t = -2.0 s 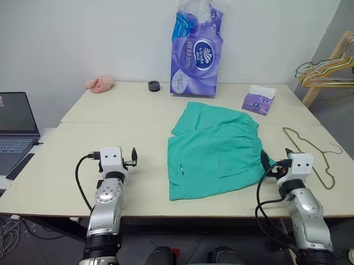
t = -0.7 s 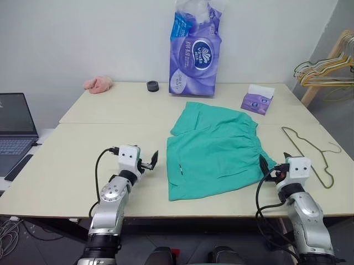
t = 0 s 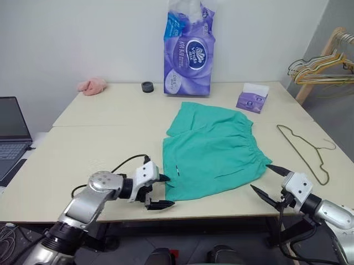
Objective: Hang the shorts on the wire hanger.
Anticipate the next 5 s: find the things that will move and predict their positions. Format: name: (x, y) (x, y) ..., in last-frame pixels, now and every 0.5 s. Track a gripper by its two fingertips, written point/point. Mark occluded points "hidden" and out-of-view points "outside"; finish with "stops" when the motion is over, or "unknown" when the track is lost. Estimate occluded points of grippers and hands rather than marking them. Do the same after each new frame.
green shorts: (210, 152) (210, 152) (209, 147) (208, 144) (201, 148) (192, 172) (196, 177) (196, 182) (195, 183) stops
olive wire hanger: (308, 152) (308, 152) (304, 149) (304, 149) (303, 149) (303, 148) (305, 148) (305, 148) (304, 148) (301, 146) (300, 146)
left gripper: (170, 179)/(175, 203) (184, 182)/(188, 197) (183, 181)/(185, 183) (175, 176)/(176, 177) (164, 185)/(166, 187) (150, 222)/(153, 230) (152, 224)/(155, 232) (166, 208)/(166, 233) (183, 167)/(189, 191) (194, 154)/(199, 180) (196, 155)/(201, 181)
right gripper: (250, 184)/(265, 165) (261, 184)/(274, 165) (251, 171)/(256, 150) (256, 166)/(254, 162) (247, 165)/(246, 162) (253, 199)/(252, 195) (255, 208)/(254, 205) (260, 199)/(254, 175) (279, 154)/(291, 140) (308, 155)/(317, 151) (305, 160)/(316, 157)

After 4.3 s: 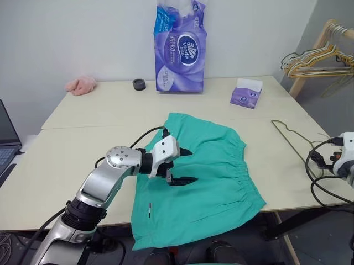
olive wire hanger: (301, 146) (300, 146) (299, 146) (299, 146) (298, 145) (295, 145) (284, 140) (264, 121) (237, 118) (204, 127) (191, 133)
left gripper: (193, 154)/(199, 179) (195, 155)/(200, 180) (198, 156)/(202, 182) (200, 157)/(204, 183) (201, 157)/(205, 183) (200, 152)/(206, 177) (187, 135)/(197, 155) (164, 118)/(177, 132) (159, 123)/(171, 135) (166, 142)/(175, 155) (171, 155)/(176, 164)
right gripper: (309, 153)/(318, 149) (306, 158)/(317, 154) (304, 162)/(315, 160) (303, 166)/(313, 164) (309, 167)/(313, 164) (312, 168)/(314, 165) (309, 163)/(310, 160) (295, 144)/(296, 141) (271, 134)/(273, 130) (241, 128)/(242, 125) (230, 126)/(230, 123)

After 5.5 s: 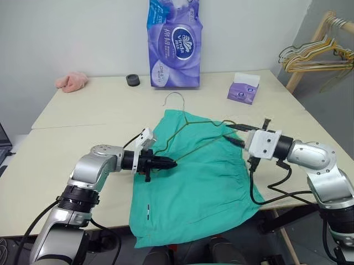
olive wire hanger: (192, 134) (201, 147) (209, 157) (209, 162) (229, 154) (269, 160) (285, 170) (278, 172) (266, 162) (258, 140) (242, 134)
left gripper: (176, 162)/(178, 165) (178, 169)/(180, 173) (181, 174)/(183, 179) (180, 176)/(181, 181) (166, 140)/(172, 149) (172, 141)/(177, 153) (181, 148)/(186, 161) (183, 145)/(187, 159) (181, 142)/(186, 155) (176, 128)/(184, 141) (175, 117)/(184, 134)
right gripper: (222, 135)/(225, 125) (229, 156)/(232, 139) (233, 175)/(235, 156) (233, 177)/(233, 174) (251, 177)/(252, 174) (278, 192)/(279, 189) (285, 206)/(286, 204) (278, 209)/(279, 207) (265, 197)/(266, 195) (256, 174)/(257, 172) (247, 168)/(248, 166)

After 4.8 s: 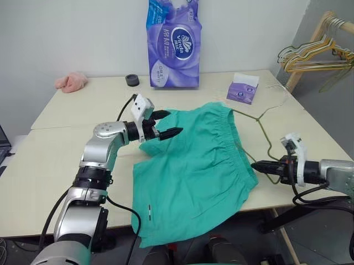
green shorts: (192, 173) (188, 179) (185, 184) (184, 185) (184, 184) (185, 184) (185, 184) (189, 183) (194, 182) (195, 182) (202, 178)
olive wire hanger: (251, 129) (230, 141) (213, 150) (211, 150) (210, 149) (212, 145) (212, 144) (209, 144) (205, 146) (206, 150) (209, 150)
left gripper: (171, 113)/(184, 129) (180, 123)/(185, 143) (187, 133)/(186, 157) (181, 145)/(184, 166) (182, 163)/(184, 166) (184, 162)/(185, 165) (184, 161)/(185, 164) (180, 161)/(181, 164) (176, 163)/(177, 166) (176, 165)/(177, 167) (179, 164)/(181, 166)
right gripper: (251, 166)/(252, 164) (242, 171)/(243, 169) (236, 175)/(237, 172) (236, 173)/(237, 170) (242, 172)/(244, 164) (261, 187)/(270, 167) (243, 193)/(257, 183) (246, 184)/(255, 179) (259, 173)/(261, 171) (257, 171)/(259, 168) (248, 157)/(250, 154)

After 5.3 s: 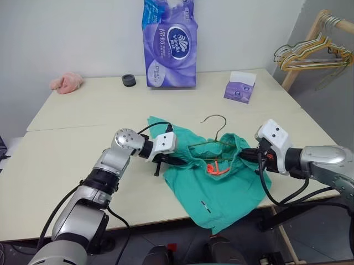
green shorts: (209, 175) (211, 177) (211, 176) (211, 175) (212, 175) (214, 175) (217, 175) (218, 175) (222, 174) (226, 174) (254, 166)
olive wire hanger: (214, 147) (216, 151) (217, 152) (218, 150) (219, 148) (221, 148) (225, 149) (227, 149) (237, 144) (250, 139) (298, 130)
left gripper: (185, 162)/(186, 164) (188, 166)/(189, 168) (188, 166)/(189, 168) (183, 152)/(186, 163) (179, 139)/(183, 157) (175, 136)/(179, 152) (172, 140)/(174, 145) (171, 136)/(172, 140) (171, 128)/(174, 135) (172, 120)/(177, 130) (208, 121)/(213, 135)
right gripper: (238, 155)/(240, 152) (251, 174)/(258, 158) (249, 168)/(256, 153) (251, 168)/(255, 158) (252, 168)/(254, 163) (255, 170)/(257, 166) (258, 171)/(260, 168) (257, 171)/(259, 168) (261, 174)/(263, 171) (266, 177)/(268, 175) (294, 175)/(296, 174)

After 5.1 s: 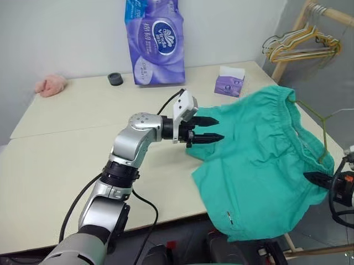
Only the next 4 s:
green shorts: (263, 163) (321, 141) (344, 145) (347, 146) (348, 147) (350, 148) (348, 150) (346, 153) (347, 157)
left gripper: (220, 122)/(225, 137) (271, 113)/(276, 134) (288, 110)/(292, 132) (298, 104)/(303, 128) (305, 99)/(310, 124) (310, 96)/(315, 121) (275, 96)/(282, 117) (239, 97)/(249, 113) (197, 93)/(210, 103)
right gripper: (303, 174)/(304, 173) outside outside outside outside outside outside outside (256, 108)/(284, 98)

